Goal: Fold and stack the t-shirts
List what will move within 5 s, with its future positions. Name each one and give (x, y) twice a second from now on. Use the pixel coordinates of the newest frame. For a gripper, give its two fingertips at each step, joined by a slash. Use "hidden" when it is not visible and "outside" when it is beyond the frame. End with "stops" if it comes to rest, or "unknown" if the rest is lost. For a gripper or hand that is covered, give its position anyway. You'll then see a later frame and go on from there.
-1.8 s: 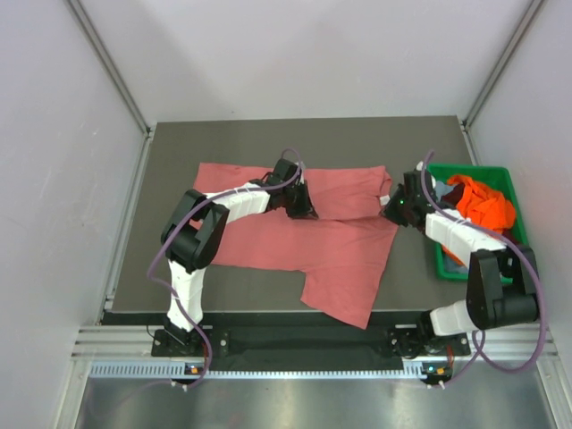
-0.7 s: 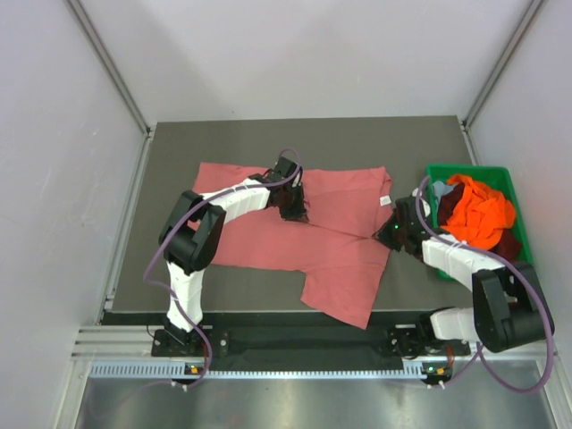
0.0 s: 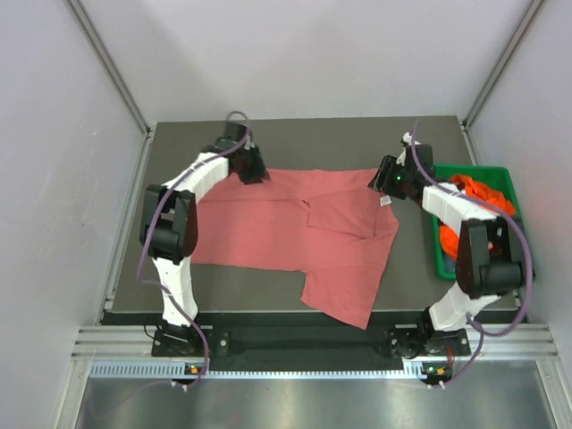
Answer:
robot's left gripper: (262, 181)/(269, 178) (229, 168)/(234, 164) (211, 160)/(215, 156) (206, 158)/(211, 153) (183, 184)/(192, 178) (181, 232)/(190, 224) (181, 242)/(190, 233) (178, 242)/(187, 234) (177, 247)/(186, 238) (183, 261)/(191, 252) (187, 255)/(187, 255)
robot's right gripper: (371, 186)/(383, 190) (377, 170)/(386, 173) (386, 172)/(386, 172) (390, 168)/(398, 173) (383, 219)/(394, 225) (369, 292)/(381, 297) (363, 317)/(374, 322) (368, 322)/(368, 322) (359, 300)/(359, 300) (364, 290)/(364, 290) (366, 286)/(366, 286)

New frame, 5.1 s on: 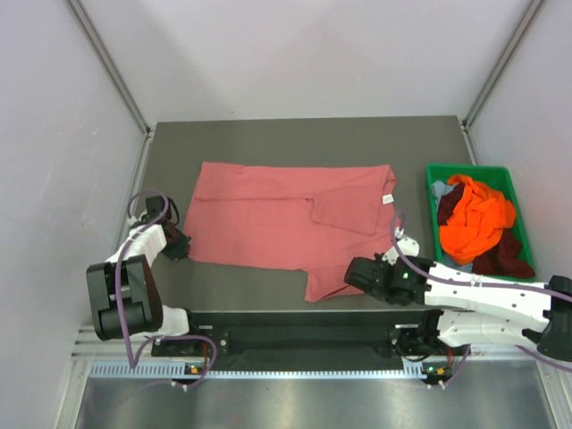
salmon pink t-shirt: (300, 223) (300, 214) (299, 206) stops
robot's left gripper: (187, 254)/(187, 254) (188, 231)/(188, 231) (193, 214)/(193, 214) (195, 207)/(195, 207) (194, 204)/(195, 203) (183, 190)/(189, 184) (191, 224)/(198, 218) (189, 222)/(196, 215) (188, 222)/(195, 215) (188, 221)/(188, 221) (181, 216)/(188, 209)
robot's right gripper: (370, 281)/(370, 281) (383, 243)/(383, 243) (389, 209)/(389, 209) (388, 186)/(388, 186) (382, 181)/(382, 181) (383, 187)/(384, 187) (386, 193)/(397, 197) (381, 235)/(391, 237) (384, 236)/(384, 236) (390, 243)/(390, 243) (389, 225)/(397, 229)

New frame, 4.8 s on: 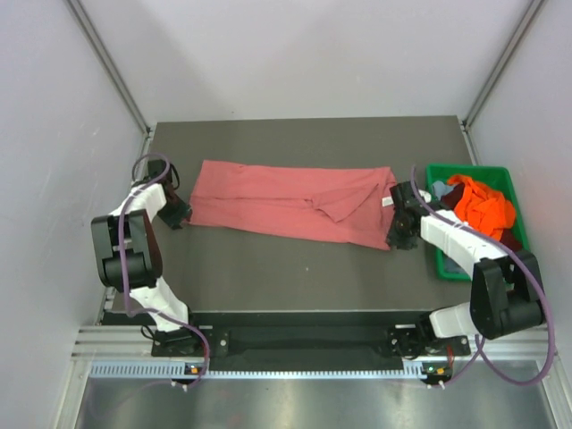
robot's left gripper: (181, 227)/(187, 221) (193, 196)/(200, 188) (199, 208)/(206, 200) (198, 208)/(205, 200) (198, 208)/(205, 200) (197, 208)/(204, 200) (196, 208)/(203, 200) (195, 208)/(202, 201) (184, 199)/(193, 191) (187, 227)/(197, 219) (190, 224)/(192, 223)
robot's right gripper: (393, 244)/(398, 246) (352, 205)/(361, 212) (340, 210)/(347, 219) (337, 211)/(343, 220) (340, 215)/(340, 215) (329, 191)/(329, 191) (325, 189)/(325, 189) (320, 187)/(325, 189) (366, 200)/(376, 202) (382, 231)/(391, 232) (390, 233)/(390, 233)

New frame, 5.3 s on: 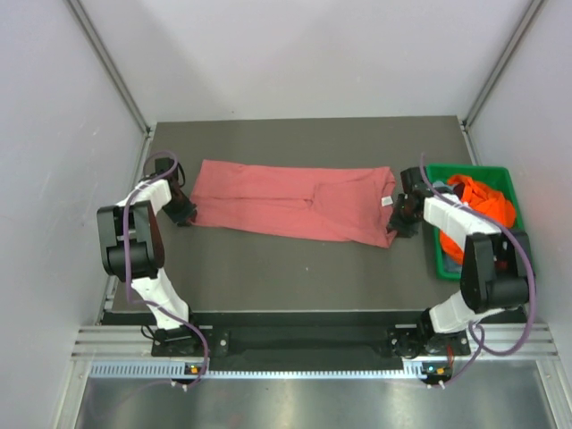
robot's left gripper: (189, 225)/(193, 221) (182, 221)/(192, 213) (185, 228)/(194, 221) (189, 225)/(189, 225) (187, 219)/(187, 219) (182, 221)/(189, 216) (193, 204)/(201, 197) (188, 219)/(197, 212) (181, 209)/(190, 201) (179, 204)/(188, 197) (178, 204)/(188, 197)
robot's right gripper: (391, 232)/(397, 235) (386, 243)/(393, 249) (388, 247)/(394, 255) (390, 244)/(393, 248) (395, 245)/(395, 245) (396, 246)/(399, 249) (376, 196)/(385, 202) (327, 182)/(337, 187) (318, 187)/(325, 191) (316, 190)/(316, 190) (309, 187)/(310, 188)

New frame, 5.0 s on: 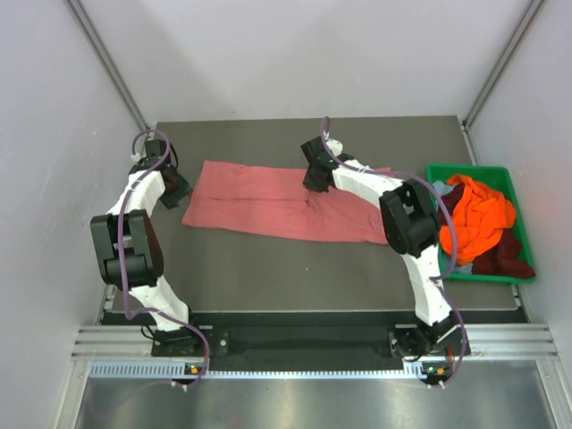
robot's left gripper: (178, 204)/(188, 197) (192, 200)/(201, 193) (211, 198)/(219, 191) (209, 196)/(217, 189) (207, 196)/(216, 189) (206, 195)/(214, 188) (203, 195)/(211, 188) (202, 195)/(210, 188) (204, 183)/(213, 176) (209, 192)/(218, 185) (196, 206)/(204, 198)
robot's right gripper: (309, 187)/(310, 188) (338, 178)/(345, 180) (357, 183)/(362, 184) (359, 186)/(364, 186) (362, 183)/(368, 183) (365, 183)/(365, 183) (368, 182)/(368, 182) (374, 183)/(374, 183) (376, 173)/(380, 174) (365, 193)/(369, 195) (359, 170)/(364, 172)

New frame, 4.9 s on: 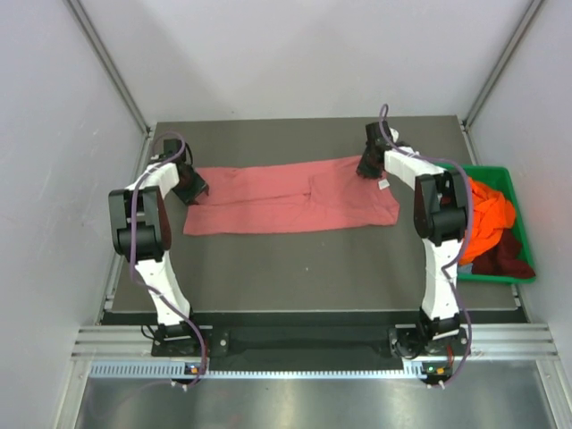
robot's left gripper: (197, 203)/(206, 195) (192, 201)/(202, 193) (208, 196)/(218, 189) (202, 210)/(211, 202) (199, 218)/(209, 208) (203, 201)/(212, 193) (203, 227)/(212, 218) (202, 206)/(213, 197) (189, 213)/(197, 209) (197, 223)/(197, 223) (189, 241)/(196, 237)
robot's right gripper: (361, 175)/(365, 176) (354, 164)/(358, 166) (363, 180)/(366, 182) (366, 168)/(370, 170) (369, 165)/(374, 167) (371, 181)/(373, 184) (376, 175)/(379, 177) (379, 169)/(384, 171) (372, 182)/(376, 185) (384, 176)/(388, 178) (384, 172)/(389, 174)

